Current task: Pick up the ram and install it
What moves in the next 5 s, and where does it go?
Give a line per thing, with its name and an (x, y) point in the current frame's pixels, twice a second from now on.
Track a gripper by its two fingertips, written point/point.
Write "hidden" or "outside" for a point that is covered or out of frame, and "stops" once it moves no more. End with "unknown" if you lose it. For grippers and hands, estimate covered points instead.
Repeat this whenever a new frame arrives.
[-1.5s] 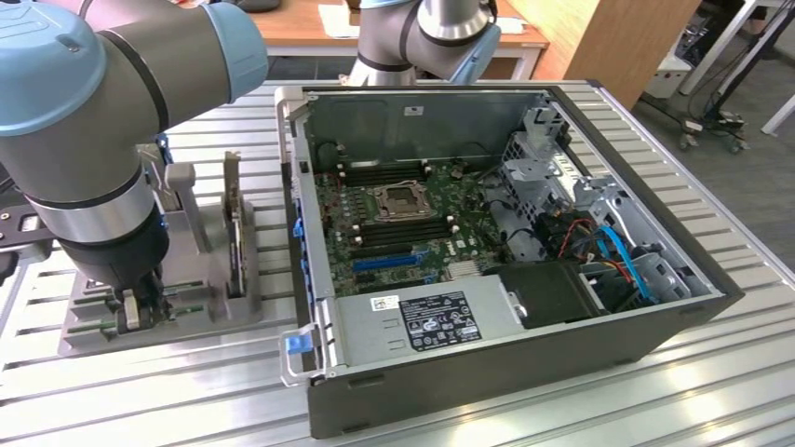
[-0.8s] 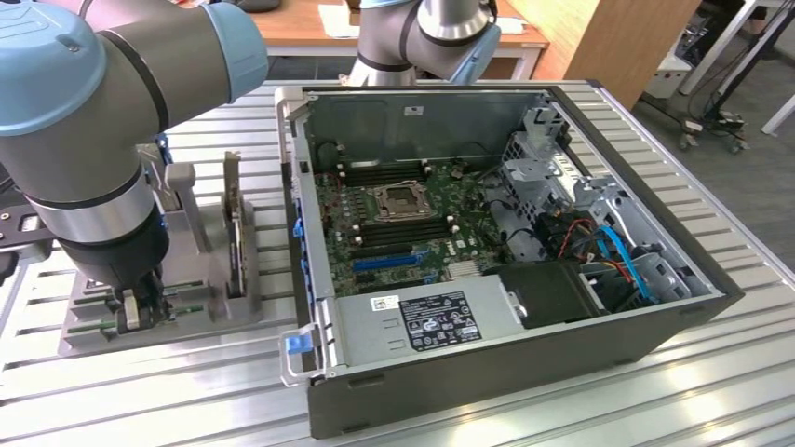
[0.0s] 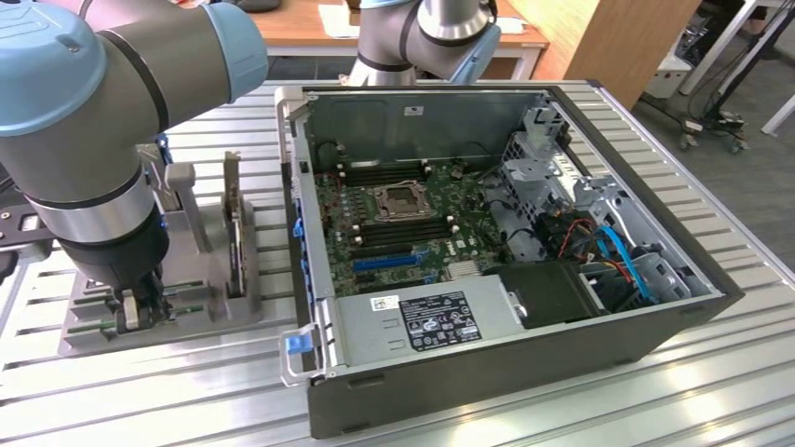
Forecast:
gripper: (157, 316)/(157, 317) (157, 316)/(157, 317) (158, 316)/(157, 317) (158, 316)/(157, 317) (158, 316)/(157, 317) (157, 315)/(157, 316) (156, 313)/(156, 314) (154, 310)/(154, 312) (152, 306)/(152, 308) (150, 303)/(150, 304) (148, 300)/(148, 301)

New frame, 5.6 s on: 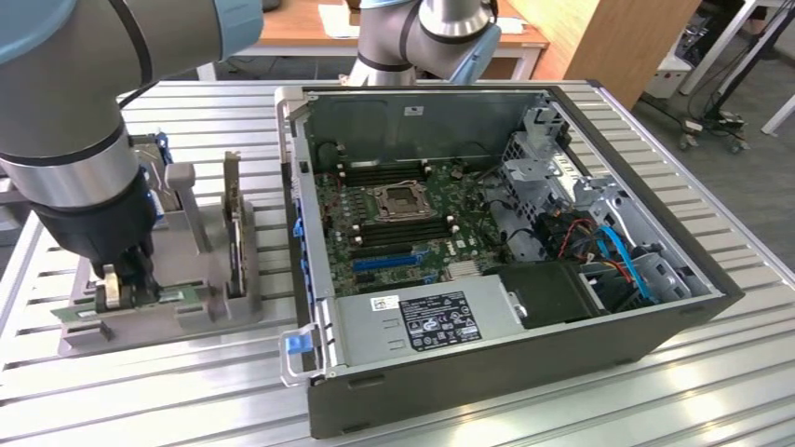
green RAM stick: (127, 304) (126, 303) (126, 303) (125, 302) (124, 301) (123, 299) (121, 296) (118, 294) (116, 290) (113, 287) (110, 284)
gripper: (147, 298)/(147, 299) (146, 296)/(146, 297) (145, 295)/(145, 296) (145, 295)/(145, 296) (145, 294)/(145, 296) (144, 293)/(144, 294) (143, 290)/(143, 292) (141, 286)/(141, 288) (138, 282)/(138, 283) (136, 278)/(136, 279) (134, 275)/(134, 276)

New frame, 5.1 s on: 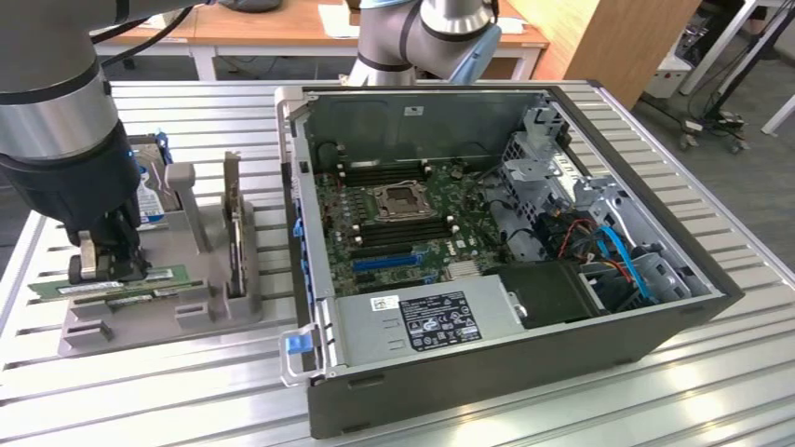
green RAM stick: (109, 283) (108, 281) (108, 280) (106, 278) (104, 276) (102, 272) (98, 267) (94, 262) (91, 258) (86, 251) (81, 243)
gripper: (134, 274)/(134, 276) (133, 272)/(132, 274) (132, 271)/(132, 273) (131, 270)/(131, 271) (130, 267)/(130, 269) (128, 265)/(128, 266) (125, 259)/(125, 261) (122, 254)/(122, 256) (119, 249)/(119, 250) (115, 241)/(114, 243) (111, 235)/(111, 236)

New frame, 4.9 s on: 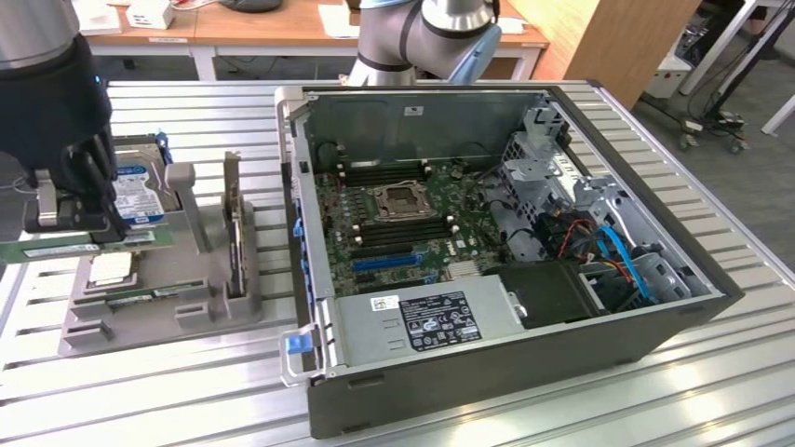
green RAM stick: (82, 245) (78, 238) (73, 232) (67, 226) (62, 219) (57, 212) (52, 206) (46, 199) (45, 196) (46, 196) (51, 196)
gripper: (112, 236)/(111, 238) (108, 229)/(107, 231) (104, 223)/(104, 225) (101, 217)/(100, 218) (96, 209)/(96, 211) (92, 203)/(92, 204) (88, 195)/(87, 197) (83, 187)/(82, 188) (81, 184)/(81, 186) (82, 184)/(81, 186) (89, 183)/(88, 185)

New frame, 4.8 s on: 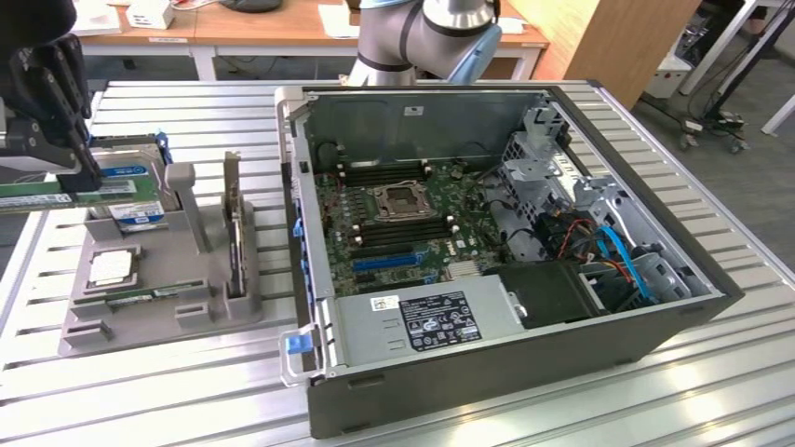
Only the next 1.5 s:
green RAM stick: (48, 196) (56, 195) (64, 194) (75, 194)
gripper: (85, 184)/(84, 185) (97, 183)/(96, 184) (104, 182)/(104, 184) (115, 182)/(115, 183)

